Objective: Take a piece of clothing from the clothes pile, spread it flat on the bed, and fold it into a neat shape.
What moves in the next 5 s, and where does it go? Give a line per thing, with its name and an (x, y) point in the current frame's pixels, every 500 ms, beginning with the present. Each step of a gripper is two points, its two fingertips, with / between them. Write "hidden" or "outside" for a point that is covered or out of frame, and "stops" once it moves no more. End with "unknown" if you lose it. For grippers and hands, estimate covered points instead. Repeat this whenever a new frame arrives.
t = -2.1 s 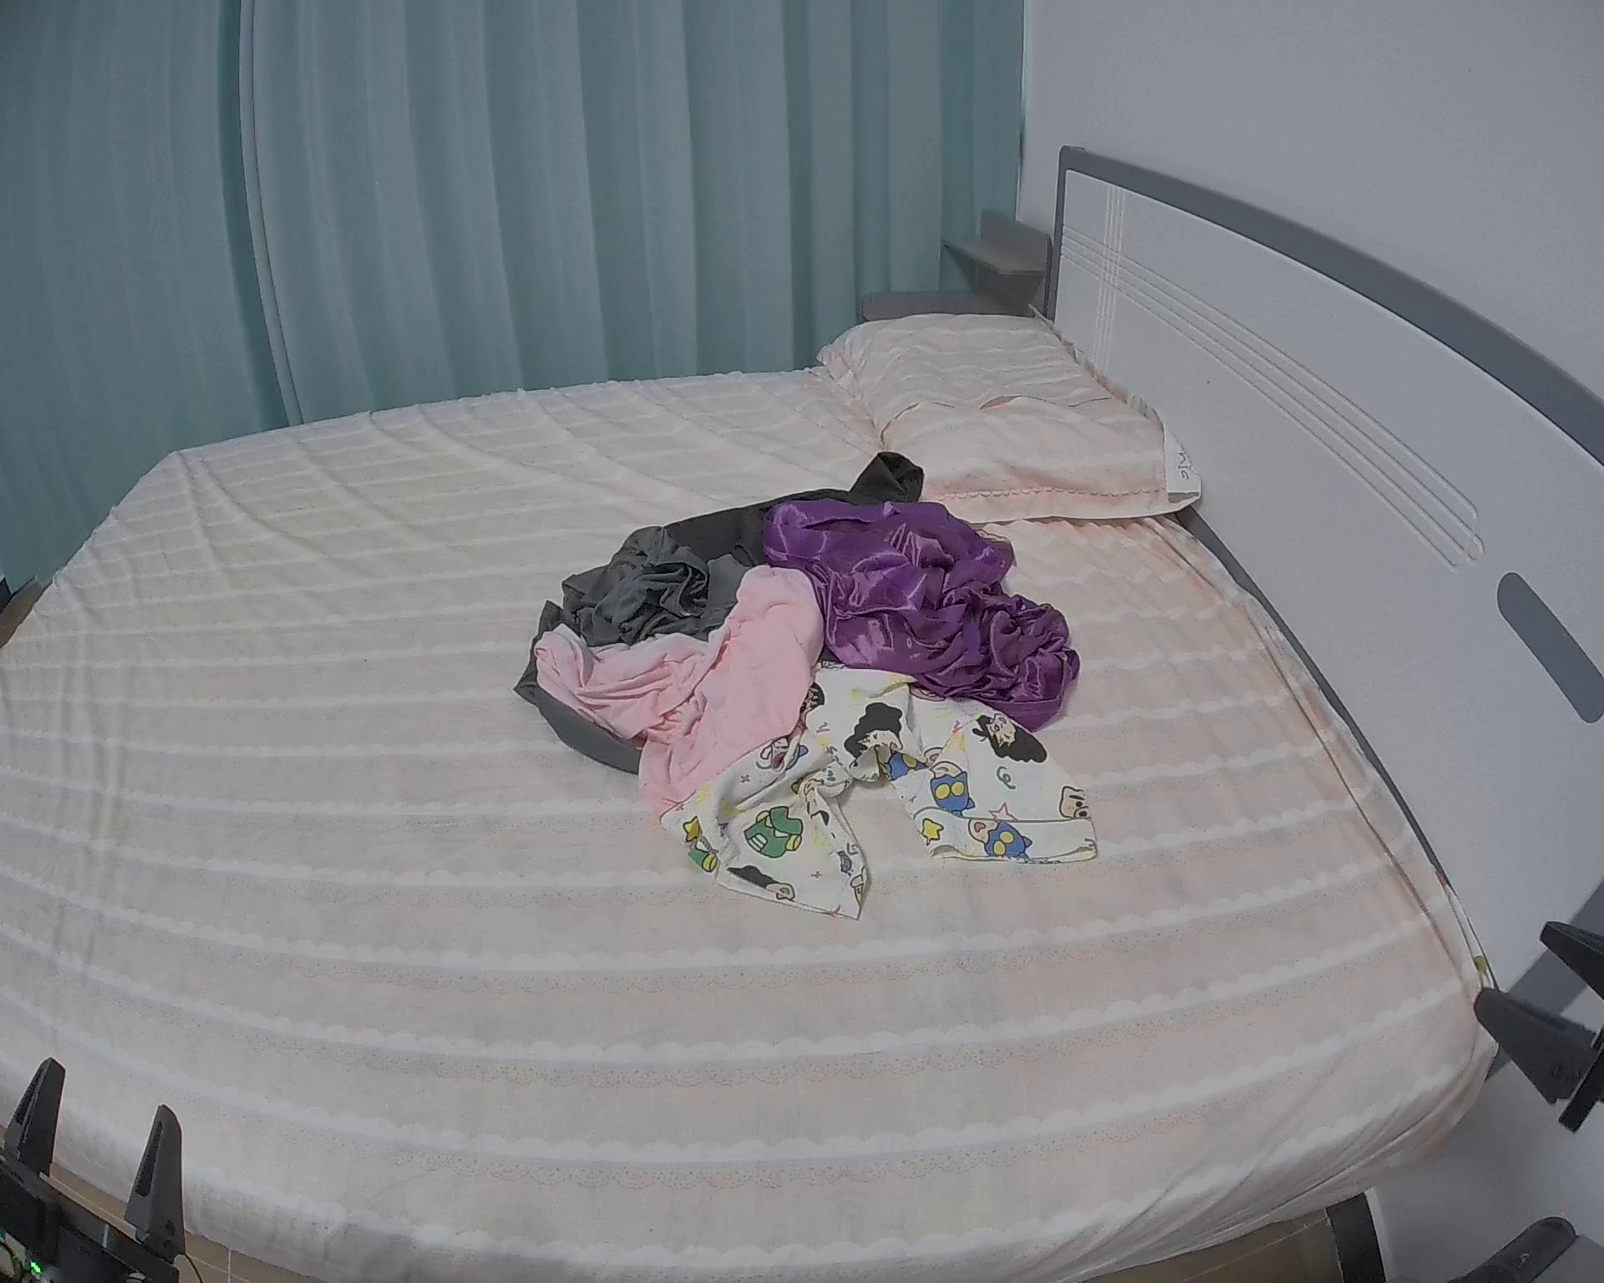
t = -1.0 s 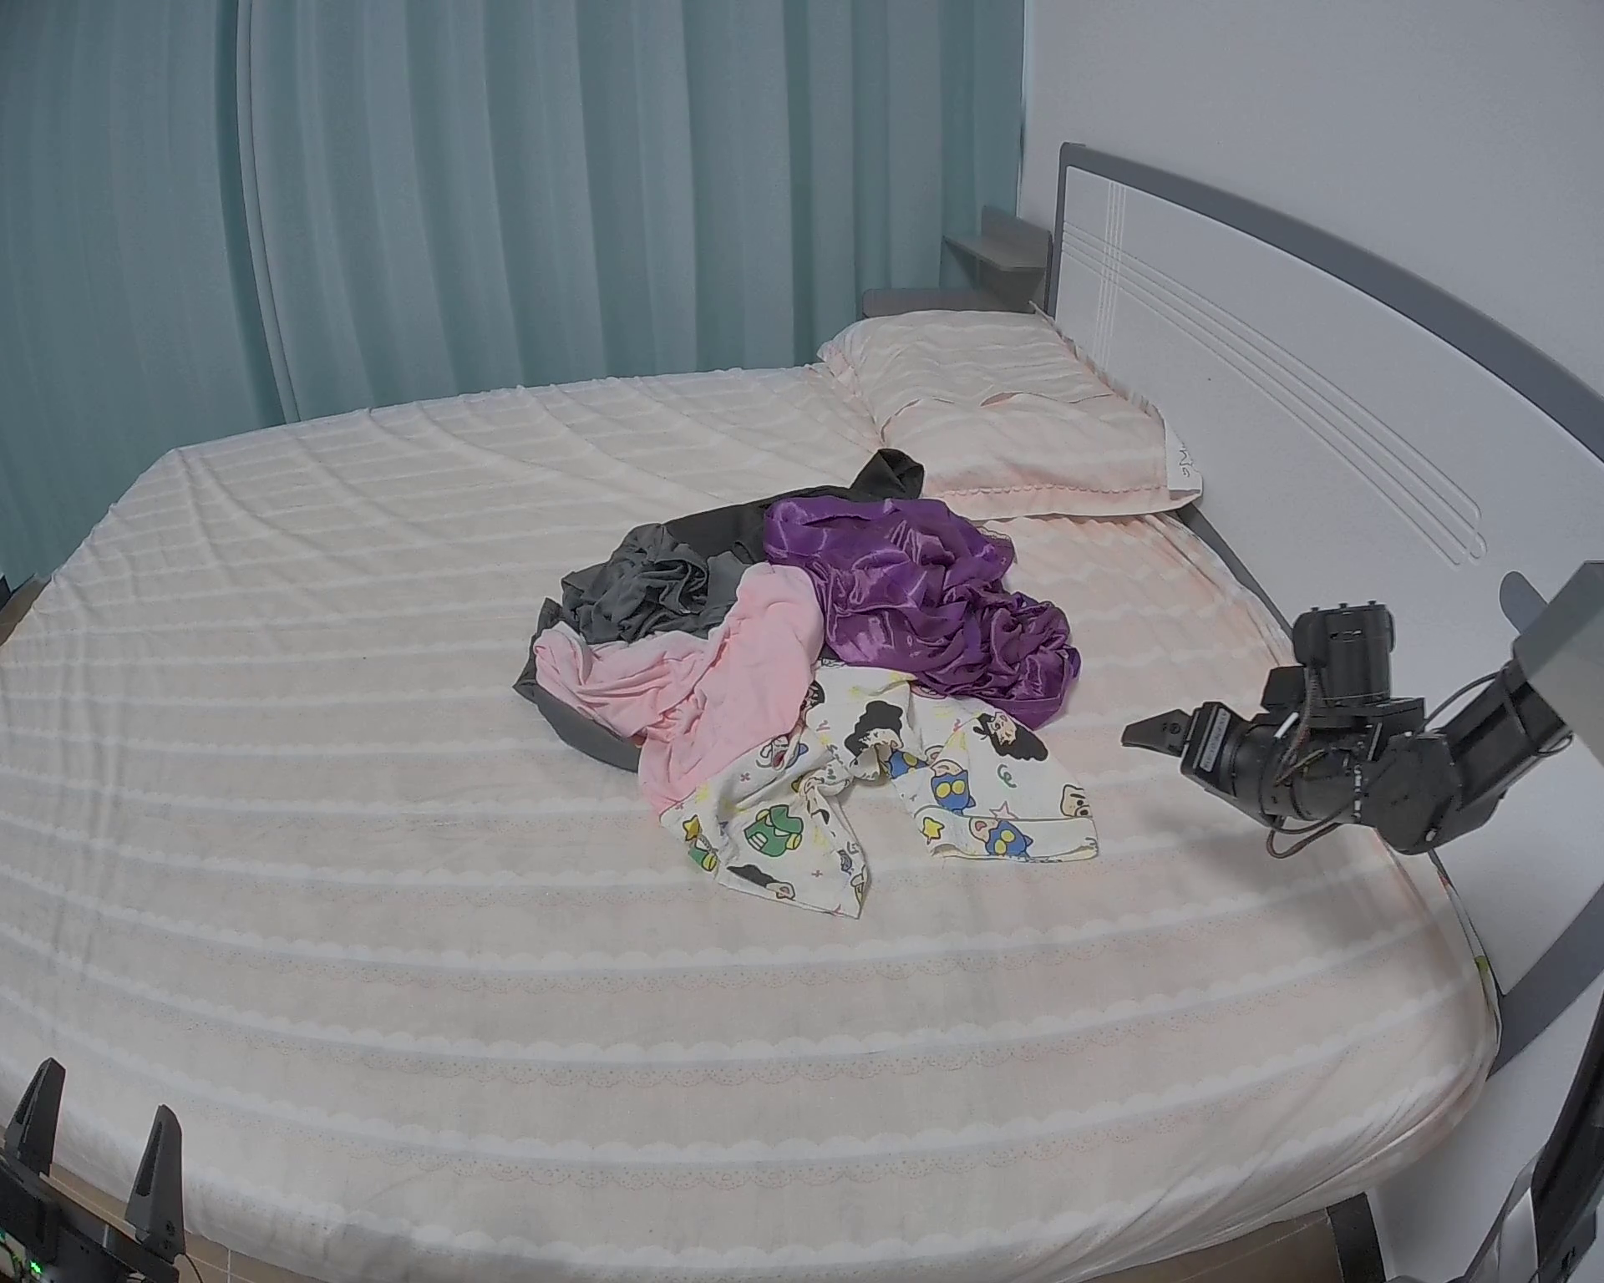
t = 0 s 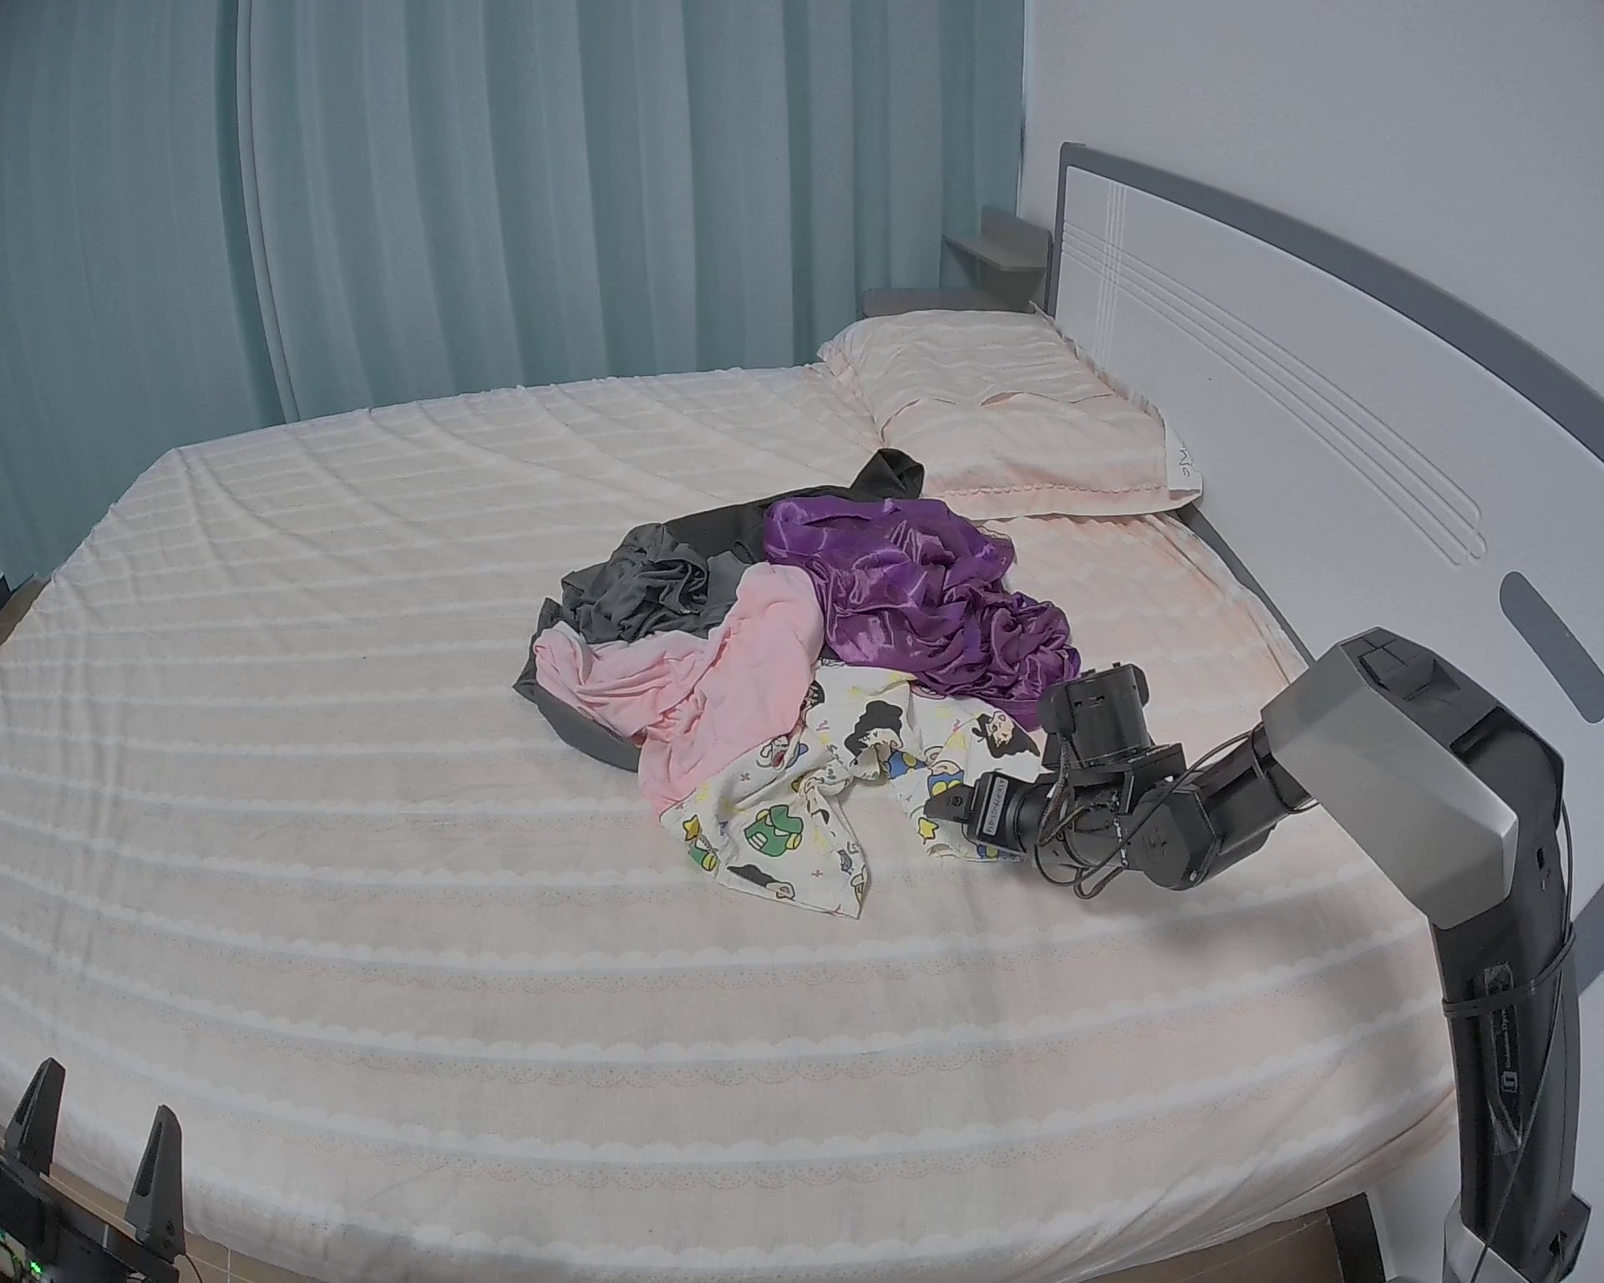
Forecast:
white cartoon-print pajama shirt: (865, 782) (854, 782) (852, 787) (870, 803) (887, 815) (891, 810) (916, 795) (982, 788) (1010, 768) (1025, 745) (1043, 742)
robot's left gripper: (58, 1064)/(165, 1109) (58, 1064)/(166, 1109) (58, 1064)/(165, 1109) (63, 1063)/(175, 1117) (43, 1037)/(153, 1100) (98, 897)/(207, 988) (395, 859)/(527, 931) (674, 877)/(813, 908) (779, 863)/(902, 868) (770, 862)/(886, 859) (802, 846)/(808, 845)
robot's right gripper: (934, 808)/(1026, 837) (980, 828)/(987, 830) (1003, 850)/(1011, 852) (1044, 928)/(1051, 931) (1094, 956)/(1099, 958) (1122, 892)/(1127, 895) (1180, 758)/(1182, 764) (1258, 650)/(1257, 657) (1307, 566)/(1305, 575) (1306, 509)/(1303, 519) (1285, 478)/(1283, 488)

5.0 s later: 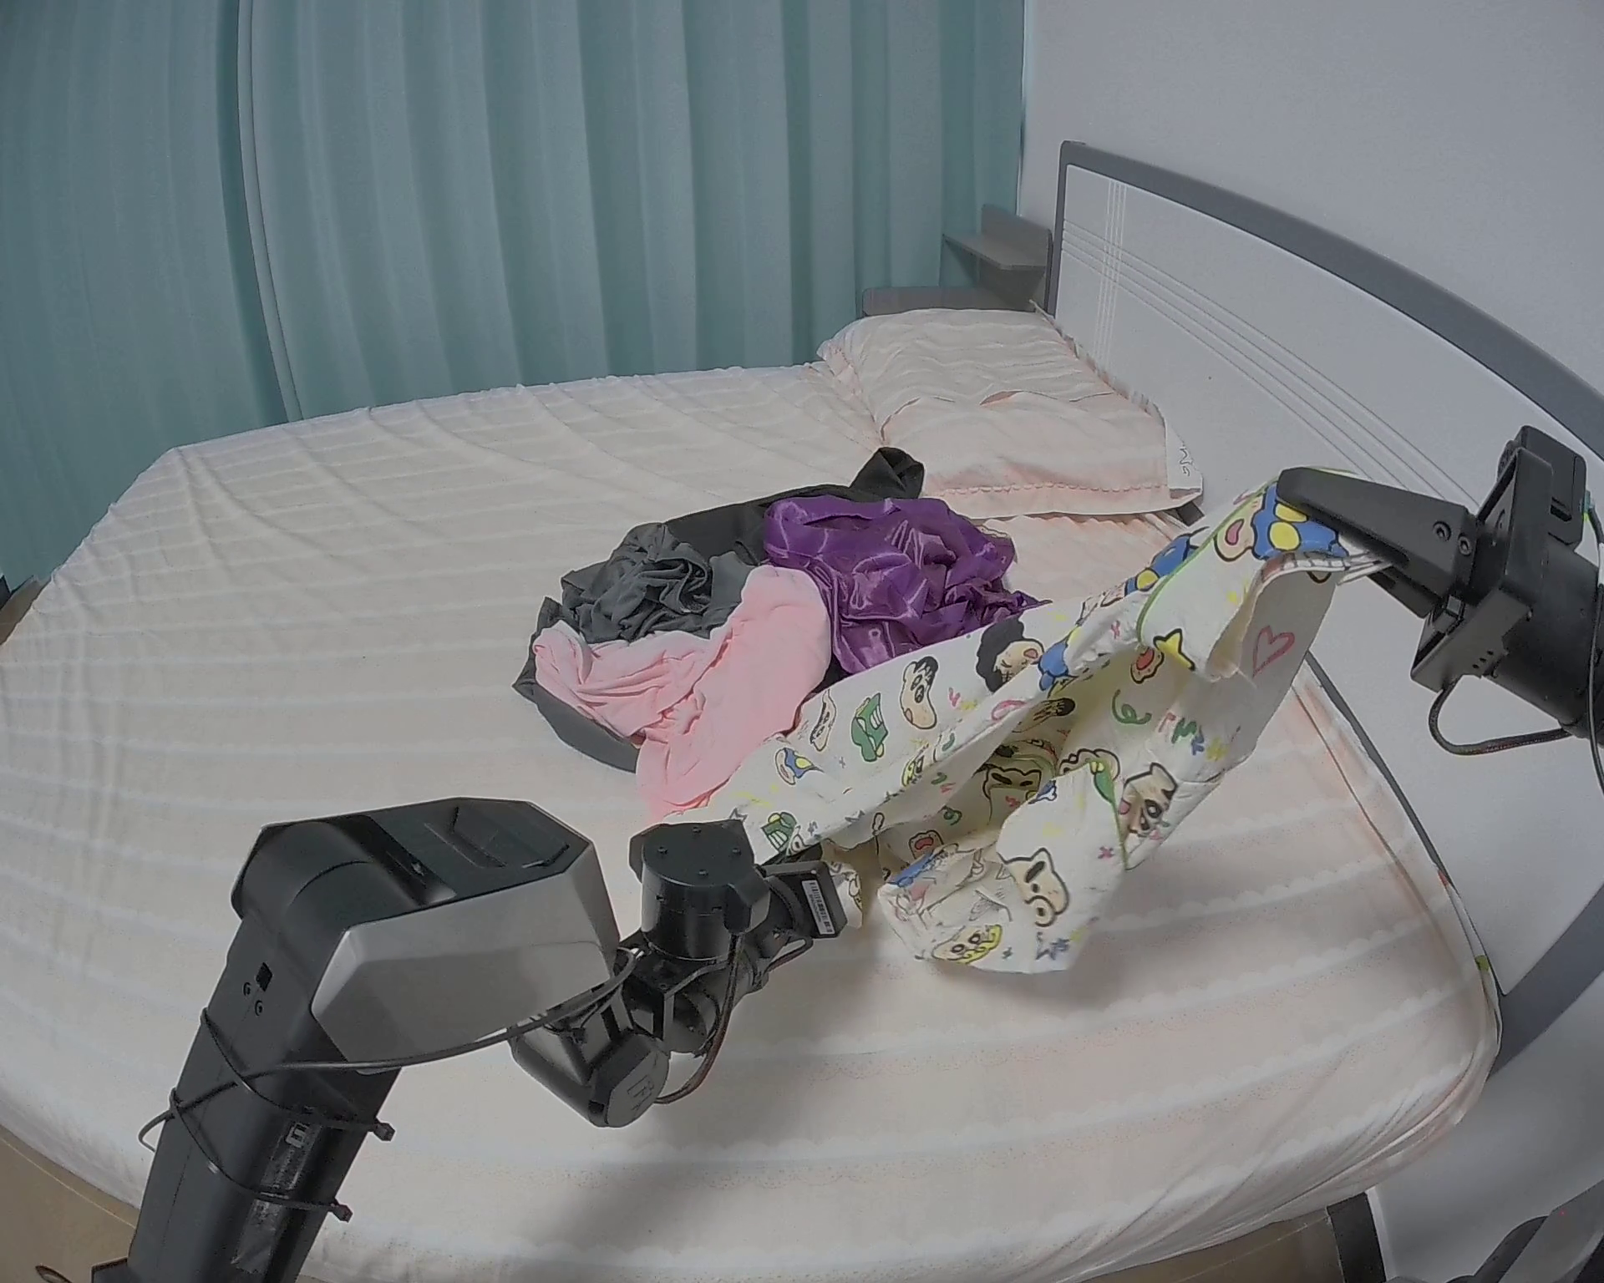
white cartoon-print pajama shirt: (1043, 742) (1015, 805) (955, 829) (910, 845) (880, 878) (862, 870) (853, 851) (861, 848) (877, 849) (891, 867) (907, 884)
robot's left gripper: (802, 846)/(808, 845) (718, 855)/(725, 854) (633, 777)/(642, 776) (640, 734)/(650, 731) (650, 838)/(660, 836) (645, 908)/(654, 905) (639, 912)/(649, 909) (620, 896)/(629, 894) (617, 892)/(626, 890) (606, 886)/(615, 883) (598, 873)/(607, 871)
robot's right gripper: (1285, 478)/(1283, 488) (1278, 546)/(1277, 555) (1139, 682)/(1144, 687) (1018, 567)/(1024, 573) (1002, 725)/(1009, 728) (1007, 742)/(1014, 745) (1013, 744)/(1020, 747) (1025, 733)/(1032, 736) (1021, 715)/(1027, 718) (1009, 702)/(1015, 705) (995, 689)/(1002, 693)

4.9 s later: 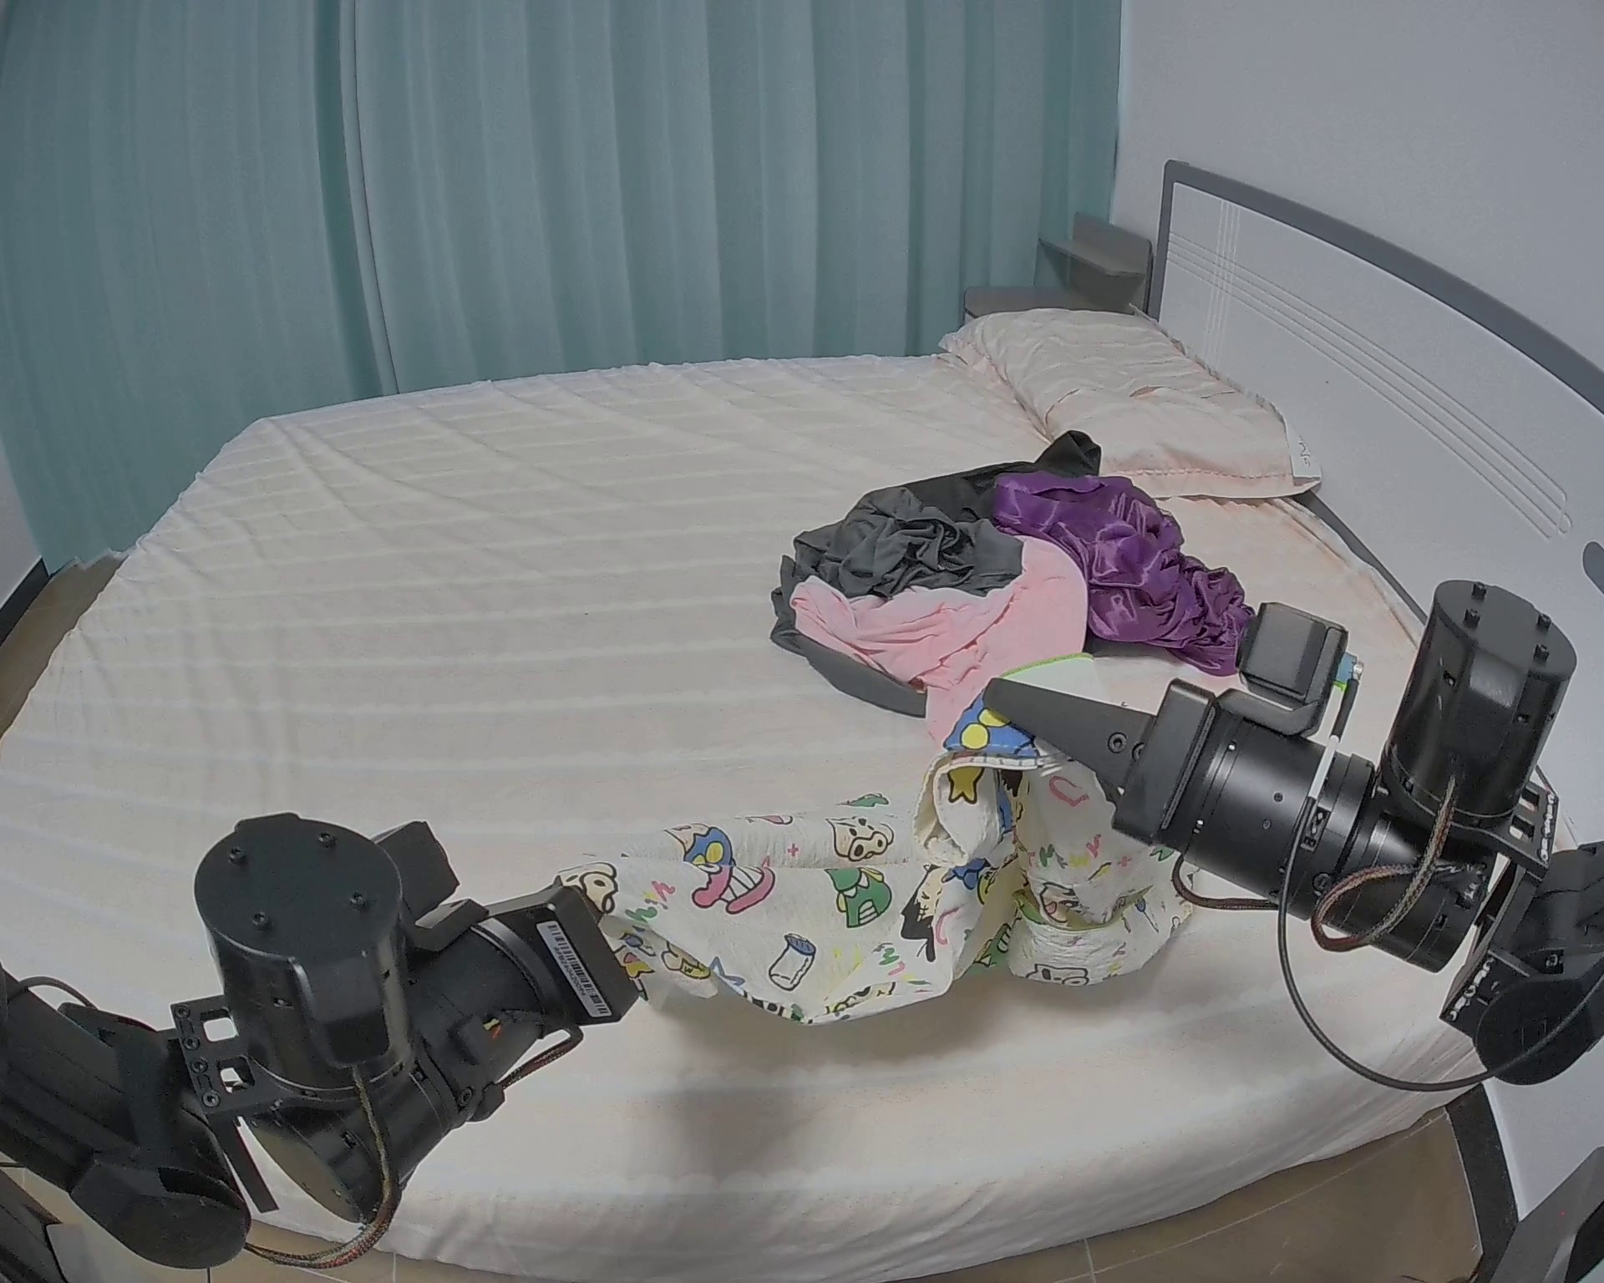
white cartoon-print pajama shirt: (902, 882) (927, 890) (952, 895) (960, 902) (947, 895) (952, 844) (913, 783) (879, 753) (862, 847) (845, 910) (845, 952)
robot's left gripper: (599, 875)/(607, 873) (597, 869)/(606, 867) (591, 861)/(600, 858) (581, 866)/(590, 863) (543, 868)/(552, 866) (365, 669)/(373, 664) (281, 447)/(288, 438) (425, 530)/(434, 524) (500, 562)/(508, 557) (539, 645)/(546, 640) (550, 698)/(557, 694)
robot's right gripper: (995, 690)/(1002, 694) (1005, 679)/(1011, 682) (1024, 665)/(1031, 669) (1108, 668)/(1114, 673) (1230, 651)/(1231, 656) (1505, 354)/(1498, 365) (1440, 140)/(1439, 152) (1267, 273)/(1270, 282) (1187, 347)/(1191, 355) (1121, 466)/(1126, 472) (1096, 533)/(1101, 539)

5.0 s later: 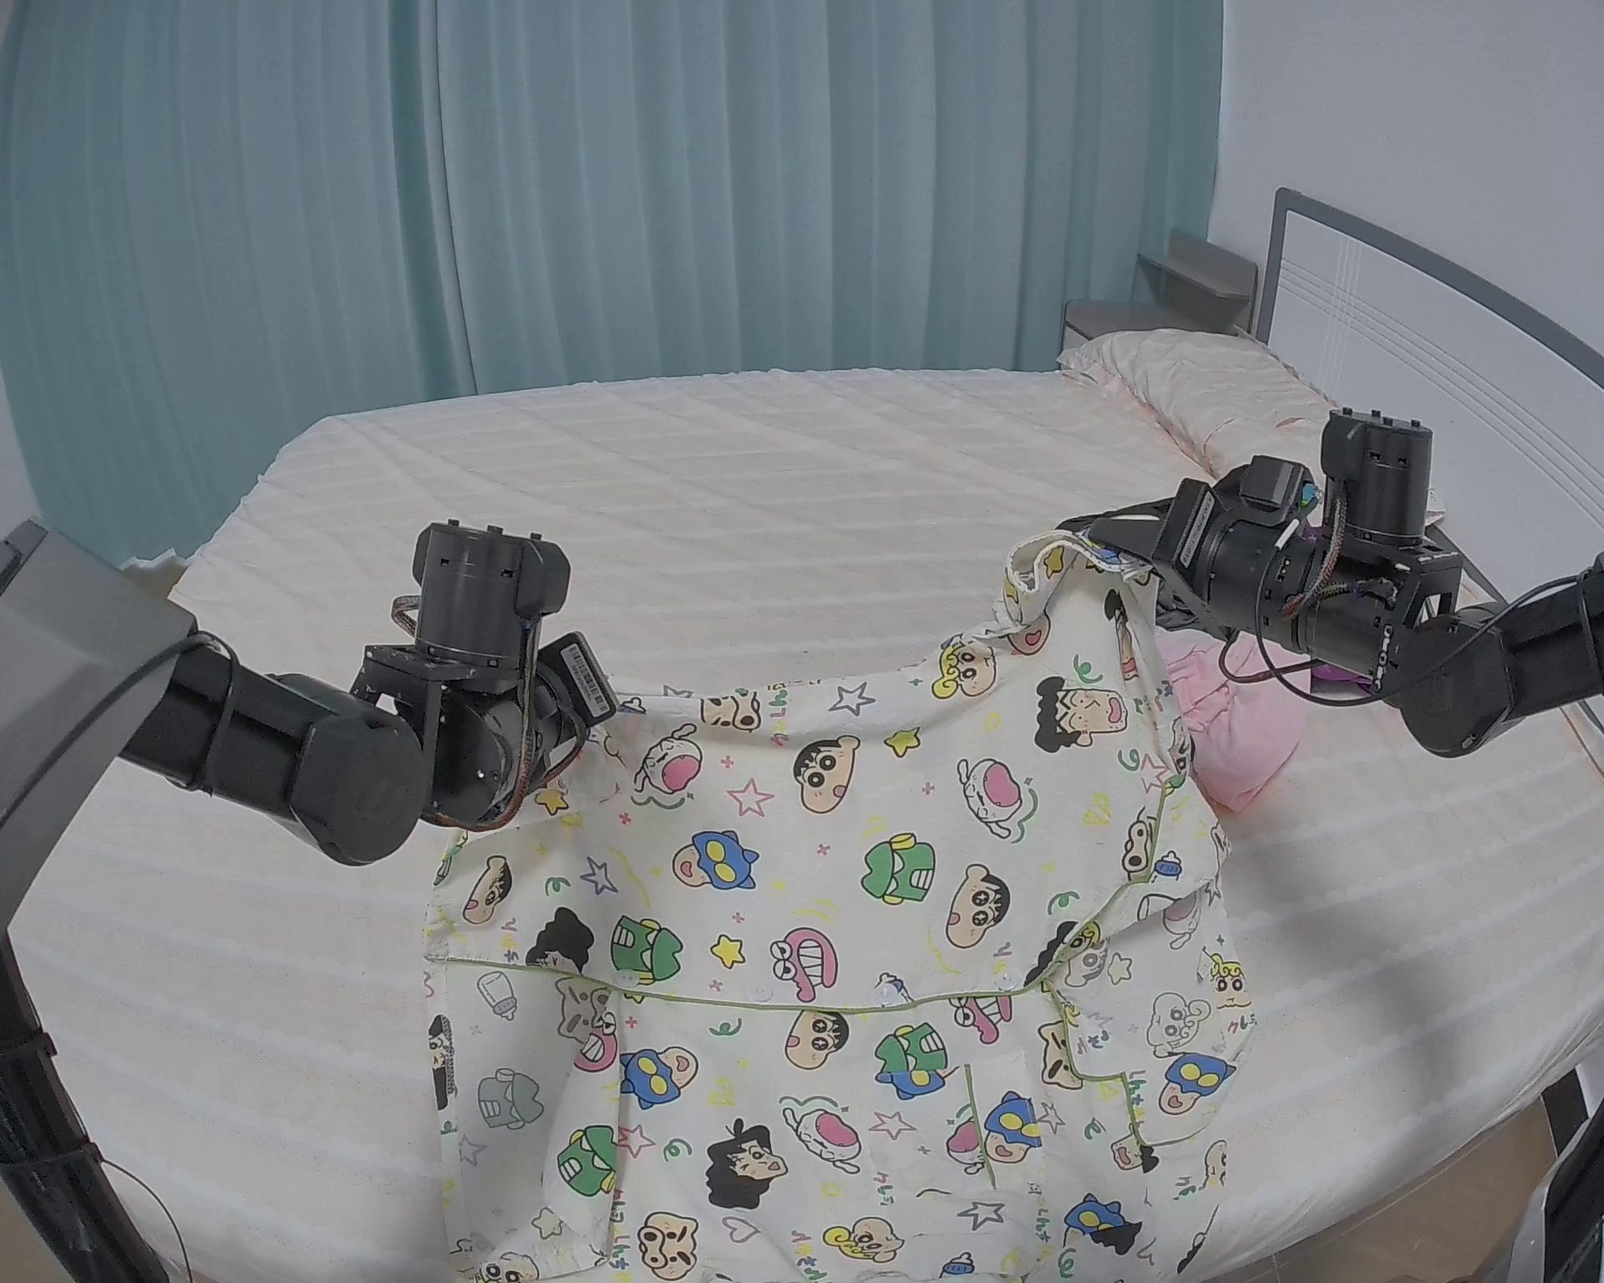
white cartoon-print pajama shirt: (845, 952) (845, 975) (845, 988) (845, 1002) (845, 1015) (845, 1015) (845, 1015) (849, 1015) (861, 1014) (876, 1011) (885, 1010)
robot's left gripper: (550, 698)/(557, 694) (539, 729)/(598, 691) (463, 746)/(557, 687) (452, 798)/(548, 739) (450, 920)/(544, 848) (460, 956)/(552, 880) (461, 951)/(553, 874) (462, 953)/(553, 874) (463, 968)/(555, 891) (465, 984)/(559, 909) (465, 964)/(557, 887)
robot's right gripper: (1096, 533)/(1101, 539) (1052, 555)/(1095, 594) (1039, 569)/(1112, 637) (1107, 718)/(1180, 771) (1182, 871)/(1242, 910) (1165, 938)/(1226, 969) (1163, 948)/(1218, 980) (1209, 961)/(1212, 963) (1297, 924)/(1299, 927) (1330, 901)/(1333, 904) (1309, 884)/(1358, 931)

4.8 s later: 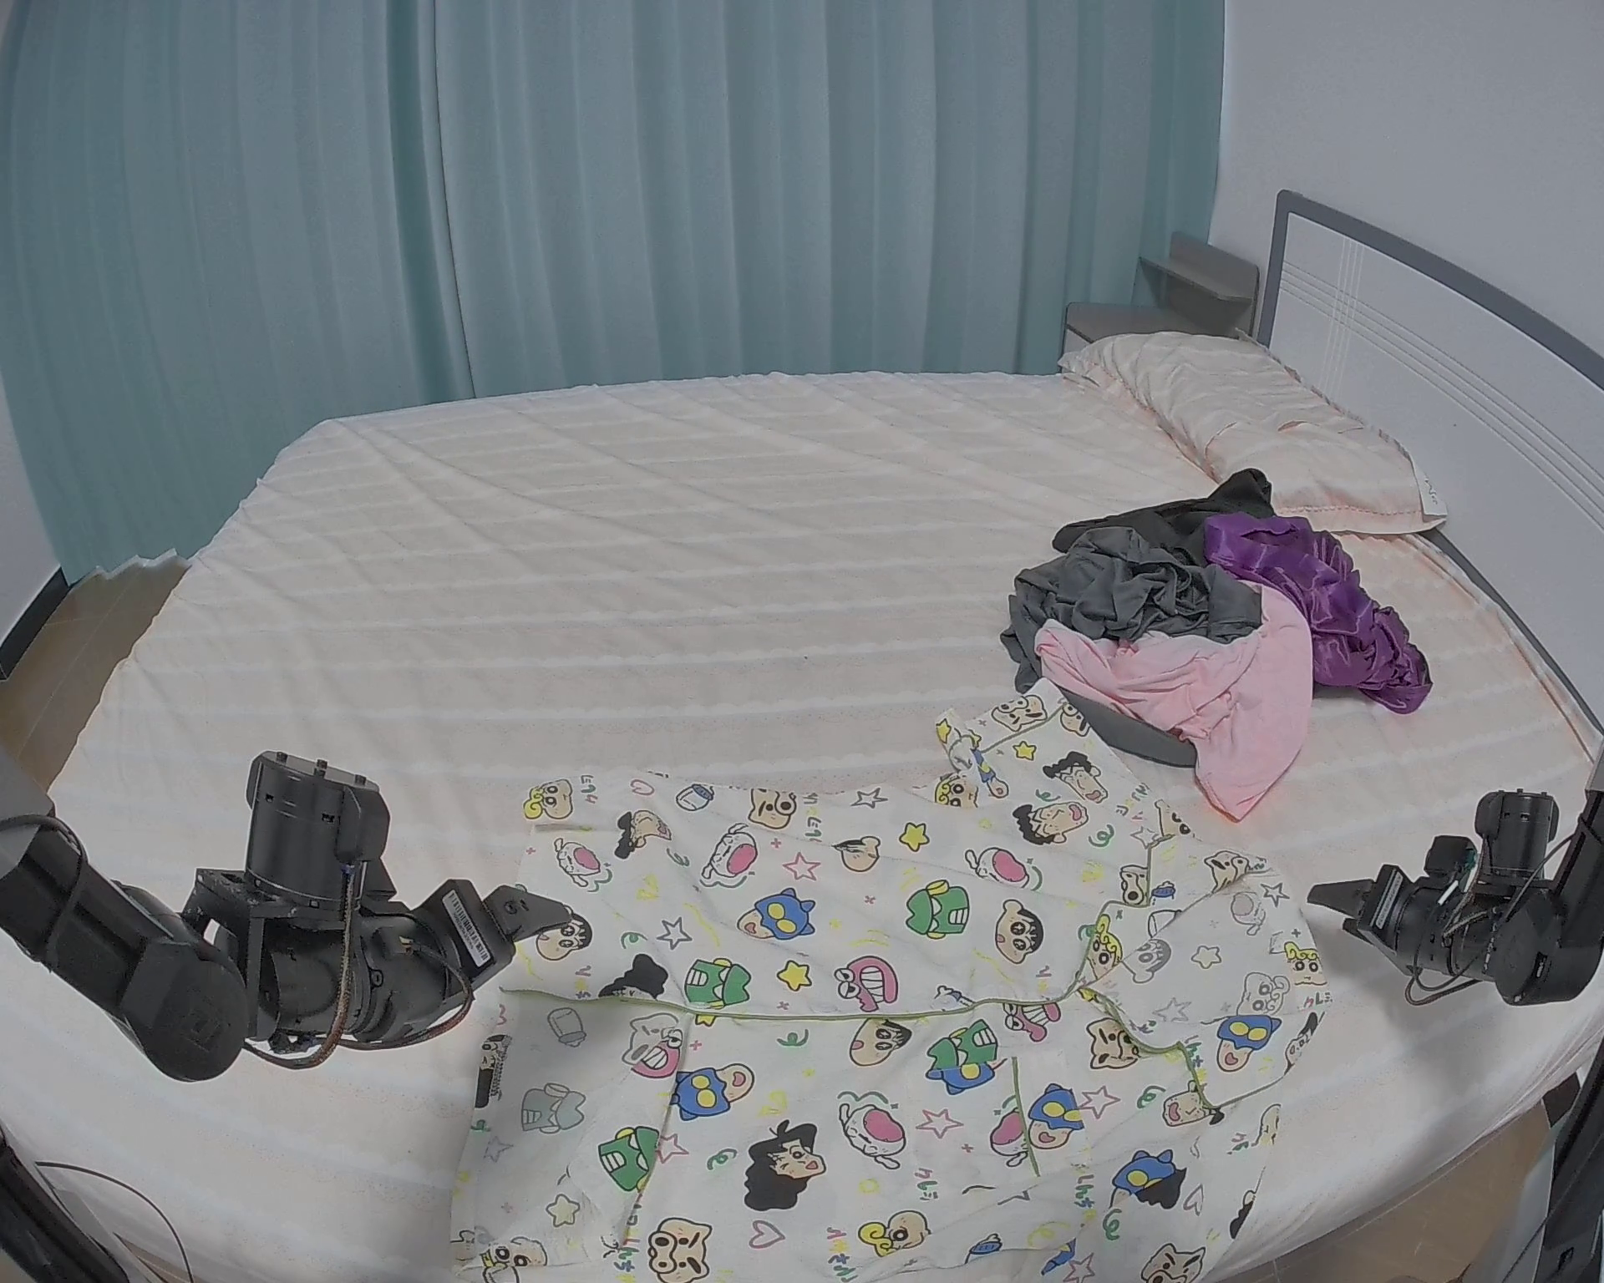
robot's left gripper: (468, 990)/(562, 917) (477, 854)/(561, 771) (508, 785)/(584, 714) (502, 809)/(578, 744) (524, 794)/(580, 745) (531, 754)/(535, 750) (507, 746)/(511, 742) (460, 789)/(524, 728) (426, 841)/(499, 767) (462, 930)/(542, 847) (478, 931)/(552, 837)
robot's right gripper: (1314, 893)/(1348, 924) (1297, 876)/(1344, 928) (1264, 884)/(1312, 937) (1256, 895)/(1306, 946) (1254, 899)/(1304, 950) (1252, 904)/(1301, 955) (1252, 906)/(1301, 957) (1254, 861)/(1303, 912) (1167, 727)/(1226, 781) (1080, 717)/(1153, 755) (1060, 747)/(1135, 780)

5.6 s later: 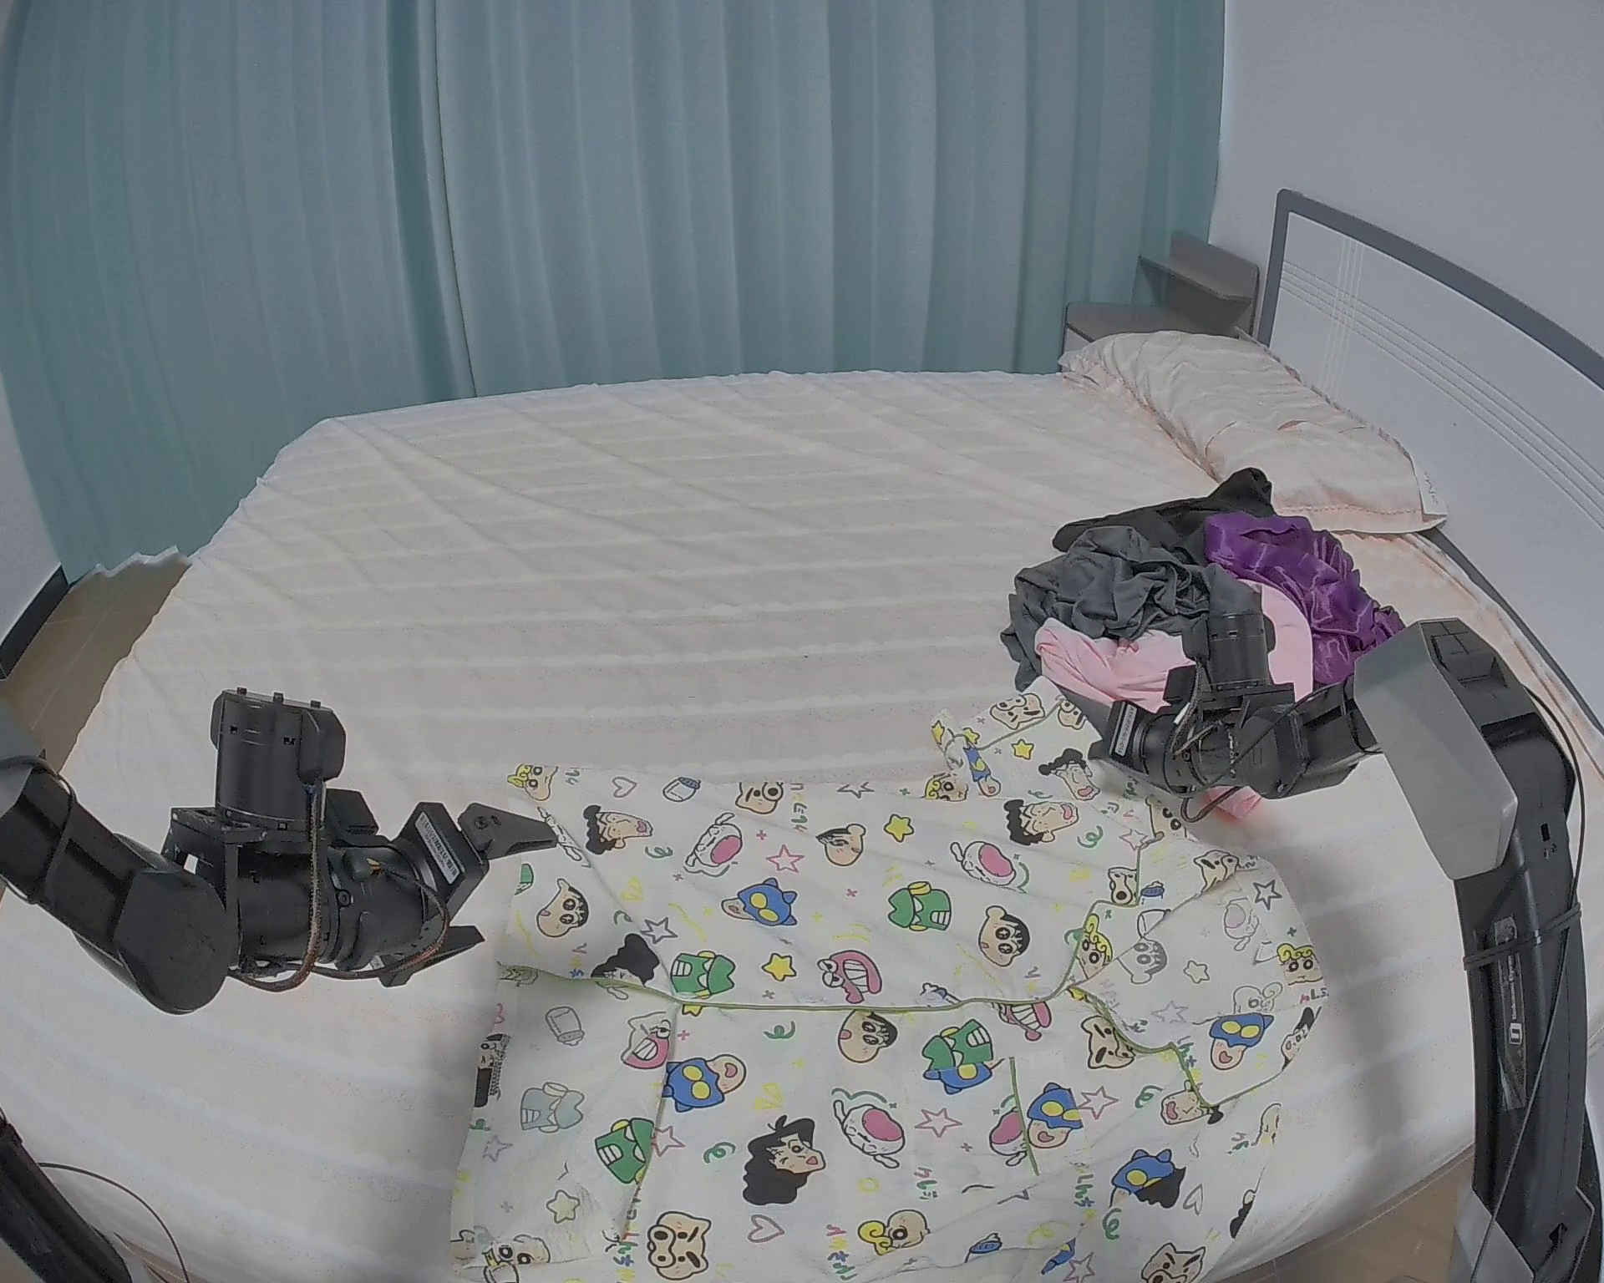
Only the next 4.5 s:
robot's left gripper: (478, 933)/(552, 840) (477, 936)/(551, 843) (476, 937)/(550, 844) (468, 1007)/(549, 924) (504, 1092)/(592, 1011) (545, 1158)/(644, 1089) (566, 1185)/(672, 1122) (558, 1143)/(664, 1080) (586, 1147)/(639, 1117) (591, 1134)/(598, 1131)
robot's right gripper: (1094, 750)/(1098, 752) (1118, 706)/(1122, 708) (1106, 705)/(1136, 724) (1108, 721)/(1181, 766) (1161, 798)/(1234, 858) (1198, 862)/(1267, 931) (1208, 878)/(1268, 952) stops

